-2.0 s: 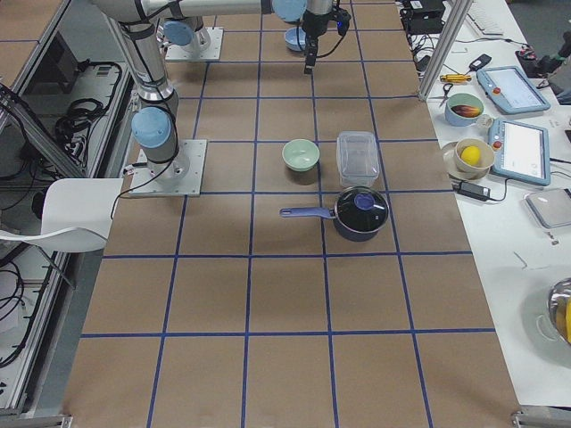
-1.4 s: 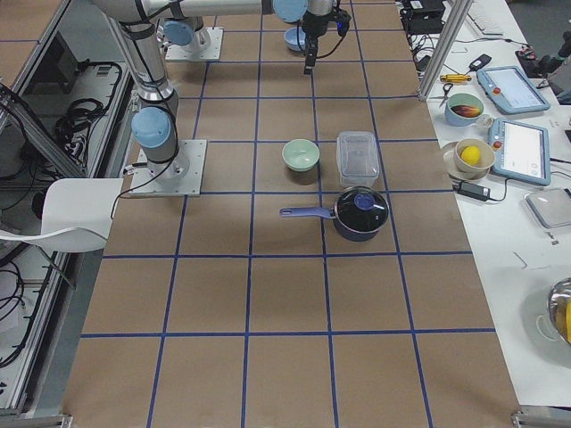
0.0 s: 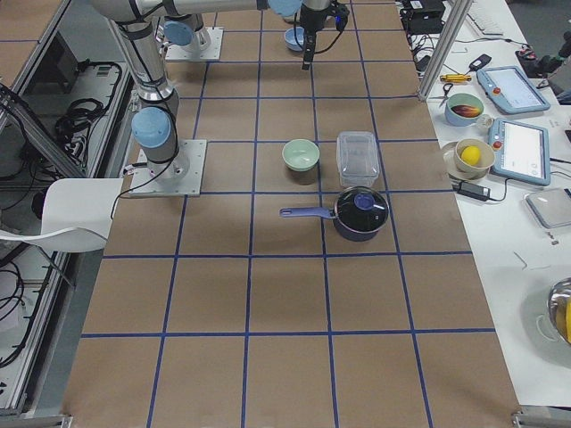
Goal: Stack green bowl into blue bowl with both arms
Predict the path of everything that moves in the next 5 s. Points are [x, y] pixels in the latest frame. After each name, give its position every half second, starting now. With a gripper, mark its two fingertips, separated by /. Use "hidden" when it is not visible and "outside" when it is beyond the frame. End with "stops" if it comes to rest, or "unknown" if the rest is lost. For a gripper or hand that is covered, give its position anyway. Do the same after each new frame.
blue bowl: [298, 39] [298, 39] [298, 39] [298, 39] [298, 39] [298, 39] [298, 39] [299, 39] [303, 40] [306, 56] [310, 73]
robot's left gripper: outside/[299, 4] outside/[301, 3] outside/[307, 2] [306, 5]/[309, 15] [303, 14]/[308, 24] [300, 23]/[304, 33] [293, 26]/[296, 37] [294, 31]/[295, 35] [302, 29]/[302, 30] [312, 42]/[312, 42] [309, 63]/[310, 63]

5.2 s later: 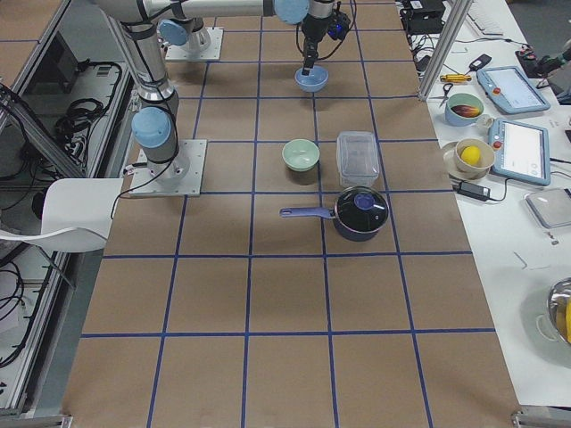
green bowl: [301, 155] [301, 155] [301, 155] [301, 155] [301, 155] [301, 155] [301, 155] [305, 148] [313, 134] [321, 120] [320, 103]
robot's left gripper: [308, 70]/[308, 70] [305, 78]/[306, 78] [306, 77]/[306, 78] [315, 46]/[318, 55] [319, 13]/[322, 24] [316, 4]/[317, 15] [315, 5]/[316, 16] [315, 6]/[316, 17] [314, 6]/[315, 17] [314, 3]/[316, 14] outside/[316, 8]
robot's right gripper: [306, 58]/[305, 75] [306, 58]/[305, 74] [306, 58]/[305, 75] [307, 66]/[308, 83] [308, 95]/[308, 109] [304, 124]/[303, 139] [304, 136]/[301, 150] [305, 144]/[303, 151] [306, 145]/[306, 145] [322, 118]/[322, 118] [325, 85]/[325, 86]

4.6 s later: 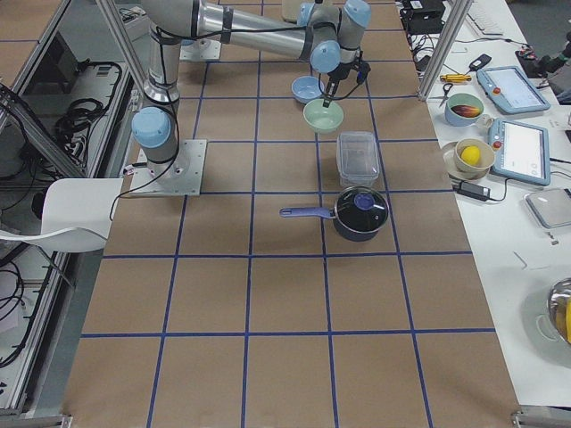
green bowl: [323, 116] [319, 97] [315, 84] [310, 81] [307, 80] [308, 84] stops
robot's left gripper: [315, 1]/[316, 12] outside/[316, 7] outside/[315, 8] outside/[314, 10] outside/[314, 10] outside/[314, 10] outside/[314, 10] outside/[315, 10] [307, 1]/[310, 13] outside/[295, 5] outside/[291, 3]
robot's right gripper: [326, 105]/[326, 106] [325, 81]/[324, 82] [318, 73]/[318, 74] [313, 72]/[313, 72] [309, 71]/[309, 71] [310, 72]/[310, 73] [310, 66]/[307, 74] [313, 57]/[312, 70] [318, 57]/[321, 73] [313, 59]/[315, 76] [304, 58]/[304, 75]

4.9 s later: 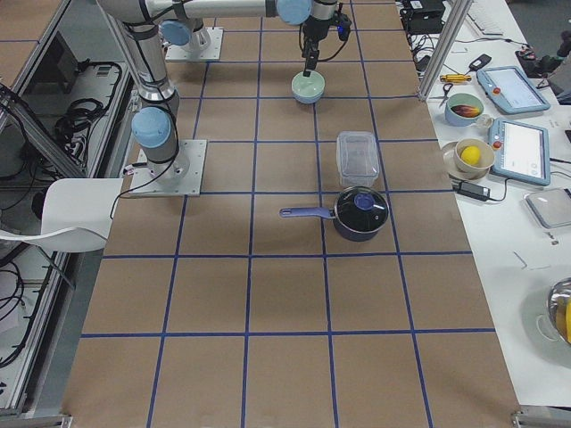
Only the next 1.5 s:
robot's right gripper: [305, 58]/[306, 76] [301, 57]/[299, 74] [299, 55]/[298, 72] [297, 53]/[295, 70]

